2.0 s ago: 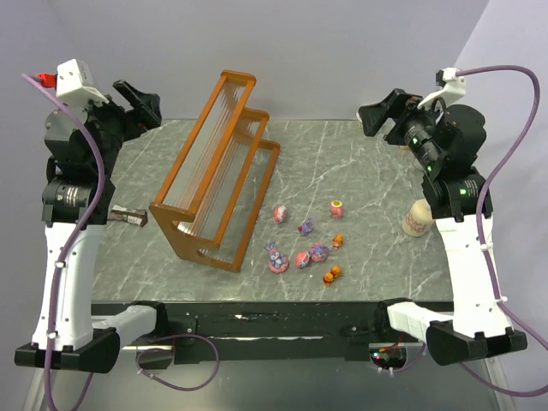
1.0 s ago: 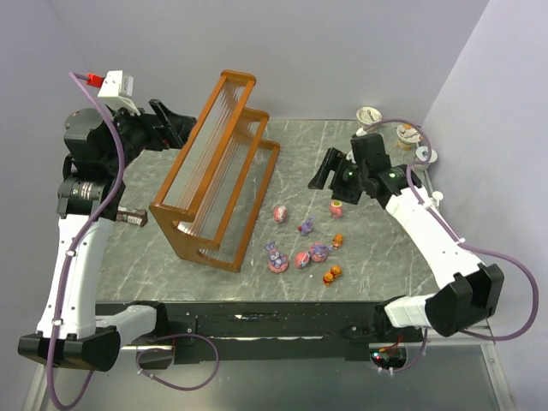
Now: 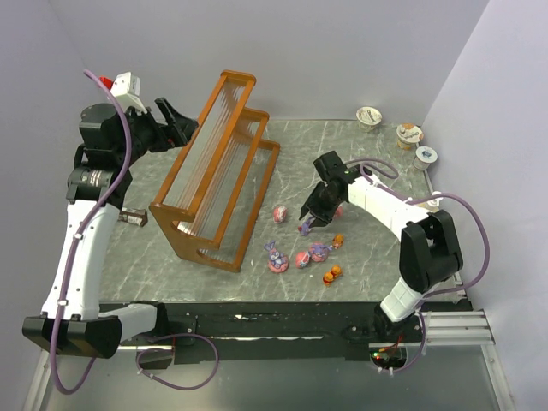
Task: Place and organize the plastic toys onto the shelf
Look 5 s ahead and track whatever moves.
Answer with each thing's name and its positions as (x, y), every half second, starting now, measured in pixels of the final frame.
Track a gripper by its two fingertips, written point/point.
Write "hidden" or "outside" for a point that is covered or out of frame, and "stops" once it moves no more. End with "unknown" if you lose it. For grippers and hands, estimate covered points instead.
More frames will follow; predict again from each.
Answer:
small purple figurine: (306, 226) (306, 228) (300, 210) (271, 204) (255, 212) (246, 225) (239, 237) (234, 243) stops
robot's left gripper: (169, 127)/(196, 122) (168, 130)/(196, 124) (168, 128)/(196, 122) (169, 129)/(196, 123) (170, 130)/(197, 123) (174, 138)/(199, 129) stops
robot's right gripper: (301, 219)/(310, 225) (308, 223)/(308, 223) (303, 207)/(303, 207) (278, 203)/(278, 203) (249, 204)/(249, 204) (241, 223)/(241, 223) (241, 232)/(241, 232) (236, 237)/(236, 237) (236, 238)/(236, 238) (234, 236)/(235, 236) (231, 238)/(240, 240)

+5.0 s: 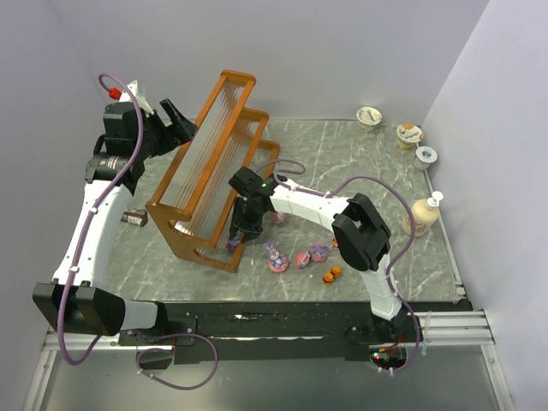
purple bunny on pink donut: (277, 259) (277, 259) (277, 259) (277, 259) (277, 259) (277, 258) (280, 251) (260, 226) (253, 216) (245, 204) (244, 196)
robot's left gripper: (170, 139)/(196, 127) (170, 139)/(196, 127) (171, 143)/(196, 131) (154, 155)/(181, 140) (148, 160)/(175, 145) (147, 159)/(174, 144) (147, 158)/(174, 143) (144, 151)/(172, 136) (142, 145)/(170, 130) stops
robot's right gripper: (231, 239)/(241, 242) (226, 233)/(243, 238) (240, 234)/(255, 239) (268, 233)/(279, 239) (270, 241)/(278, 246) (272, 242)/(274, 243) (269, 239)/(269, 239) (253, 216)/(253, 216) (246, 198)/(246, 198) (241, 191)/(241, 191) (242, 185)/(242, 185)

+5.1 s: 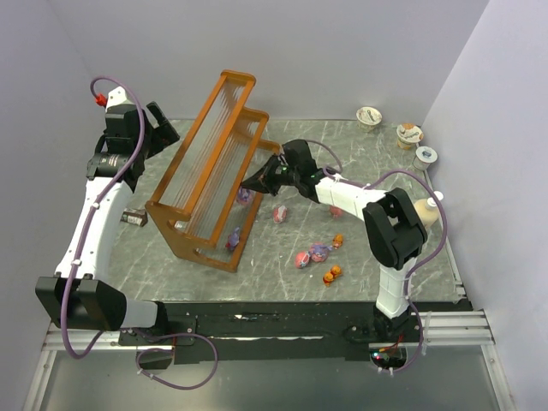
purple figurine on pink cake: (319, 252) (319, 252) (319, 252) (319, 252) (319, 252) (319, 252) (319, 252) (319, 252) (319, 252) (319, 252) (303, 227)
robot's left gripper: (146, 145)/(173, 130) (147, 146)/(175, 130) (148, 146)/(175, 130) (148, 146)/(175, 130) (148, 146)/(175, 130) (148, 146)/(175, 130) (150, 145)/(177, 130) (156, 141)/(182, 125) (161, 144)/(185, 128) stops
robot's right gripper: (242, 185)/(242, 185) (243, 192)/(243, 192) (243, 196)/(243, 196) (244, 192)/(244, 192) (243, 187)/(244, 188) (241, 184)/(246, 192) (266, 192)/(271, 199) (316, 235)/(318, 239) (323, 244)/(326, 249) (322, 247)/(322, 248) (318, 224)/(318, 224)

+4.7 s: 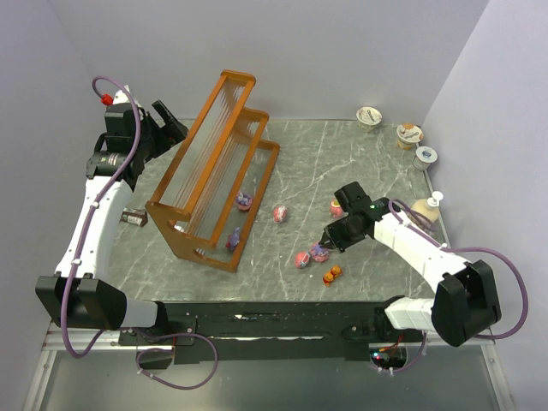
purple figurine on pink cake: (319, 252) (292, 211) (267, 175) (255, 167) (253, 169) (255, 170) (256, 167) (258, 162) stops
robot's left gripper: (161, 145)/(185, 129) (160, 145)/(185, 129) (158, 144)/(184, 128) (156, 144)/(182, 128) (156, 145)/(182, 129) (156, 145)/(182, 129) (156, 145)/(182, 129) (156, 145)/(182, 129) (156, 145)/(182, 129) (157, 141)/(183, 127) (231, 124)/(258, 129)
robot's right gripper: (322, 245)/(322, 245) (309, 209)/(309, 209) (272, 172)/(272, 172) (261, 166)/(261, 166) (257, 167)/(257, 167) (262, 168)/(262, 168) (262, 164)/(262, 164) (260, 162)/(264, 164) (256, 160)/(268, 165) (265, 153)/(282, 161) (299, 162)/(316, 171)

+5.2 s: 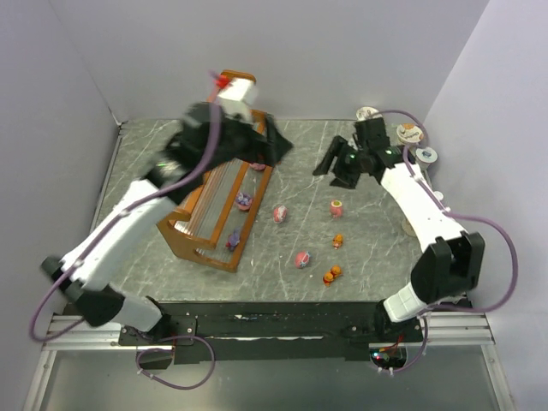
robot's left gripper: (263, 137)/(291, 145) (280, 188)/(307, 195) (272, 205)/(295, 212) (273, 211)/(289, 216) (275, 211)/(285, 214) (270, 200)/(281, 204) (255, 170)/(268, 173) (210, 173)/(224, 174) (177, 174)/(191, 175) (176, 180)/(191, 182) (172, 183)/(186, 186)
robot's right gripper: (314, 172)/(330, 182) (349, 183)/(364, 195) (348, 185)/(362, 197) (346, 188)/(360, 199) (346, 189)/(359, 200) (345, 189)/(358, 200) (343, 189)/(355, 200) (342, 189)/(353, 200) stops

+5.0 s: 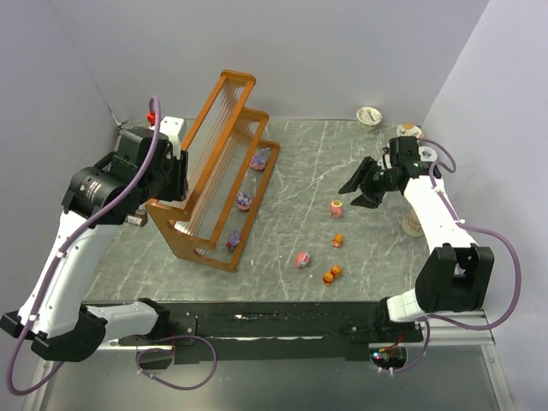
round pink toy with blue trim: (302, 259) (302, 259) (302, 259) (302, 259) (302, 259) (302, 259) (302, 259) (301, 259) (302, 218) (247, 157) (207, 138)
robot's left gripper: (172, 183)/(186, 185) (172, 182)/(187, 185) (163, 179)/(196, 185) (190, 150)/(227, 162) (289, 191)/(316, 214) (297, 232)/(320, 249) (294, 250)/(312, 263) (298, 255)/(308, 261) (302, 224)/(313, 230) (241, 143)/(255, 146) (193, 132)/(207, 133)
robot's right gripper: (340, 192)/(351, 202) (340, 192)/(351, 202) (340, 192)/(351, 202) (339, 192)/(351, 202) (346, 191)/(359, 202) (360, 198)/(374, 211) (360, 202)/(373, 216) stops

